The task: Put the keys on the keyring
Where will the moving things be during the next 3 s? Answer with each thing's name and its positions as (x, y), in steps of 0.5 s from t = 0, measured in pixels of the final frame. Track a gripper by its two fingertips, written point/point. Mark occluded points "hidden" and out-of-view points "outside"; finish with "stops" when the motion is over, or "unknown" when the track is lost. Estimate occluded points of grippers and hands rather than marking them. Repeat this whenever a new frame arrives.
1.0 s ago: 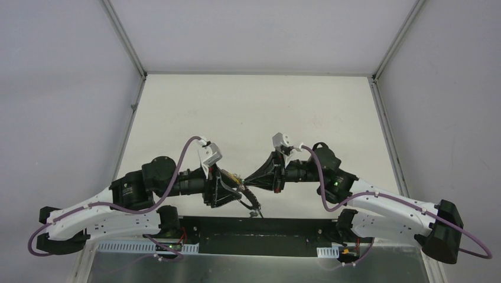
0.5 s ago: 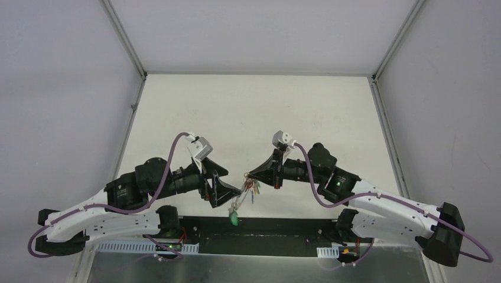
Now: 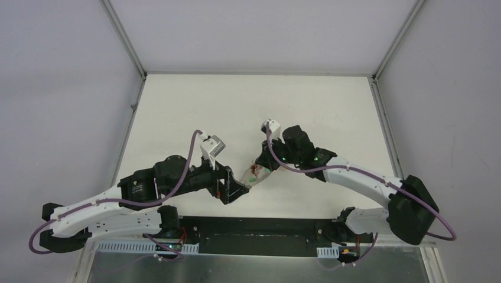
robot's left gripper: (235, 172)/(250, 188) (239, 170)/(257, 184) (203, 147)/(222, 147) (184, 143)/(206, 145) (188, 132)/(208, 135) (180, 135)/(201, 139) unknown
robot's right gripper: (256, 161)/(256, 161) (254, 148)/(264, 142) (294, 138)/(312, 135) (312, 153)/(333, 153) (316, 142)/(338, 141) (324, 136)/(345, 138) unknown

